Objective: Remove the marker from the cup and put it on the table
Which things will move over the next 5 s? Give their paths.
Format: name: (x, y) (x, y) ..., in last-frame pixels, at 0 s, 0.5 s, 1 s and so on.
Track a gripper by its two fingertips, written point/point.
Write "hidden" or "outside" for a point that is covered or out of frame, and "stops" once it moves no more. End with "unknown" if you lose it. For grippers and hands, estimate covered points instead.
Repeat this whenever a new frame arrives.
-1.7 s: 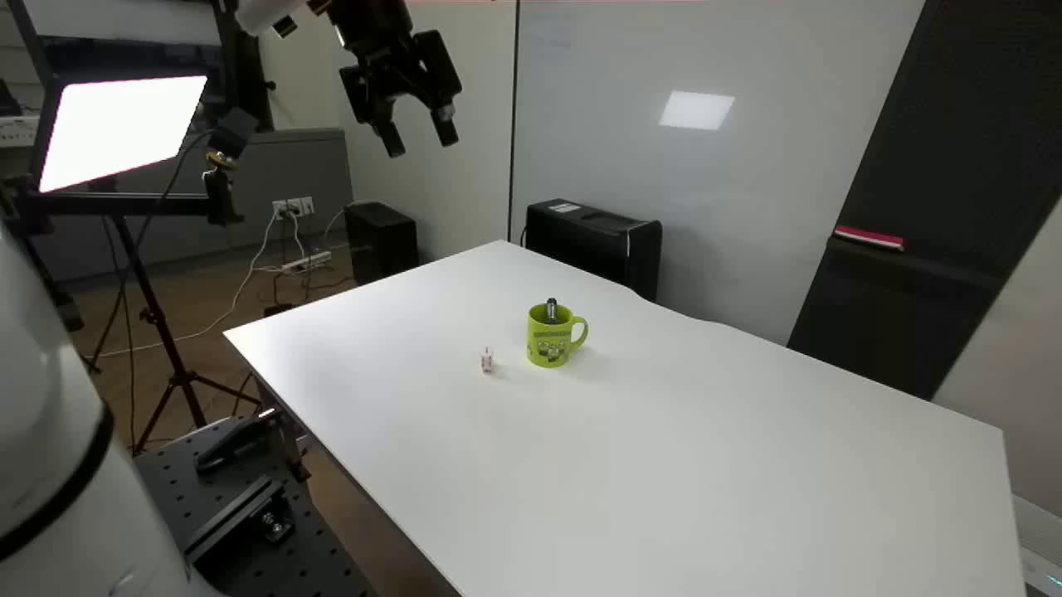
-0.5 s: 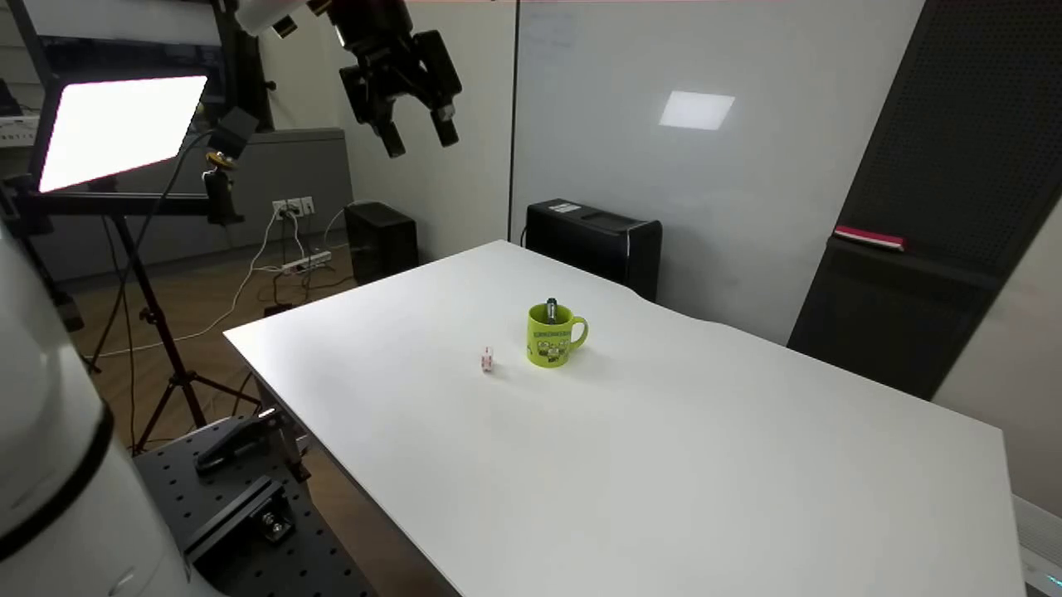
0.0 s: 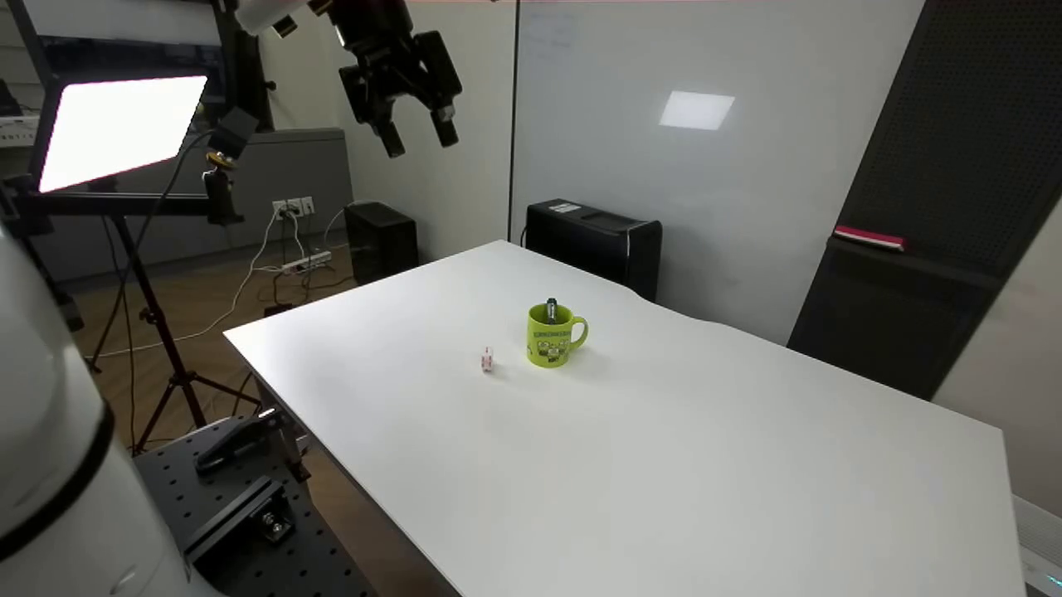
gripper: (450, 142)/(401, 152) (509, 145)/(454, 147) (601, 184)/(534, 172) (613, 231)/(548, 204) (601, 252)/(540, 221) (610, 255)/(550, 224) (610, 255)/(550, 223) (609, 271)/(550, 239) (619, 293)/(561, 267) (614, 299)/(560, 283) (603, 297)/(552, 290)

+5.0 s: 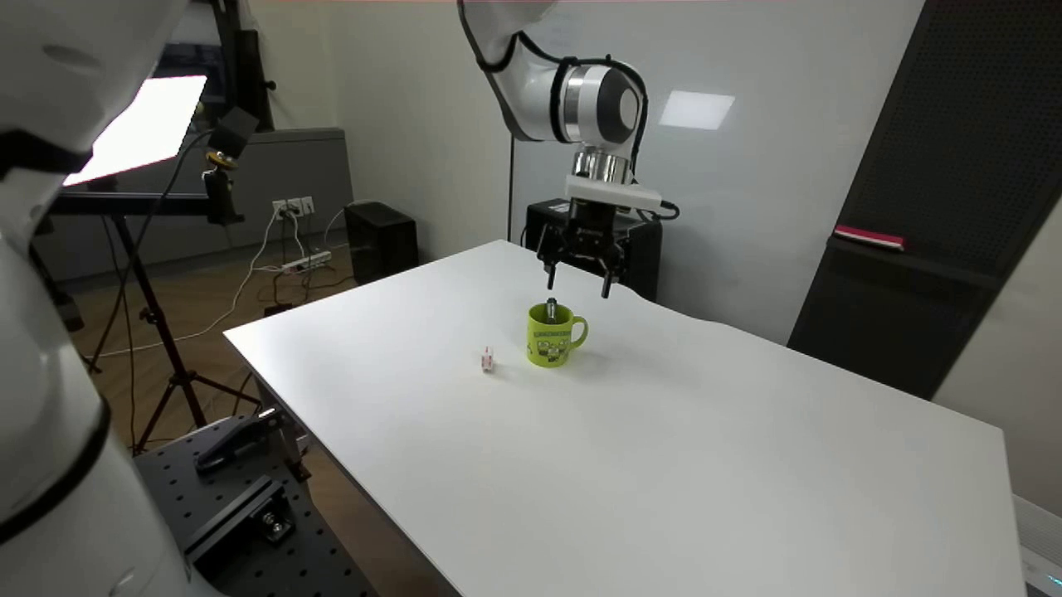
gripper: (603, 297)/(552, 290) (596, 298)/(550, 296) (592, 297)/(547, 296) (591, 300)/(547, 299) (588, 301)/(544, 300) (584, 301)/(541, 301) (581, 305)/(541, 304) (569, 305)/(553, 305) (571, 309)/(571, 309) (591, 308)/(573, 307) (598, 302)/(558, 293)

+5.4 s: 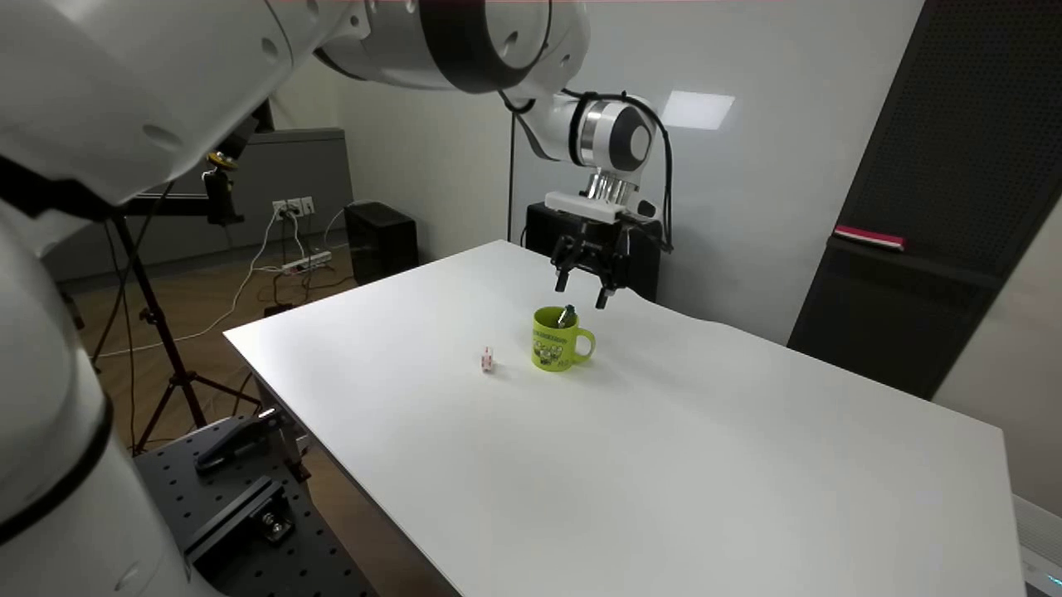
dark green marker: (558, 330) (558, 330) (558, 330) (559, 330) (559, 317) (566, 299) (596, 289) (634, 308) (664, 337) stops
gripper: (598, 308)/(561, 293) (597, 315)/(563, 296) (589, 320)/(563, 304) (576, 319)/(569, 315) (574, 313)/(568, 310) (578, 278)/(572, 274) (610, 265)/(604, 262) (650, 284)/(644, 281) (679, 315)/(672, 313) (684, 330)/(677, 328) (677, 328)/(670, 326)

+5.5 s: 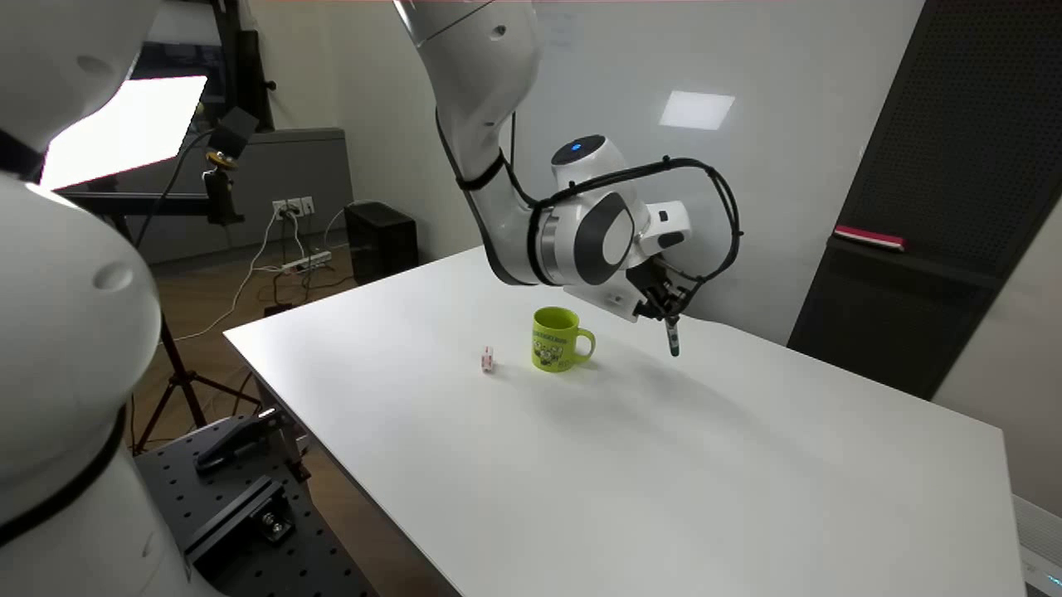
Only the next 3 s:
dark green marker: (672, 335) (659, 351) (644, 368) (630, 388) (642, 395) stops
gripper: (671, 319)/(665, 317) (654, 330)/(648, 326) (641, 353)/(634, 348) (642, 372)/(614, 354) (633, 373)/(598, 347) (626, 359)/(587, 330) (627, 358)/(584, 328)

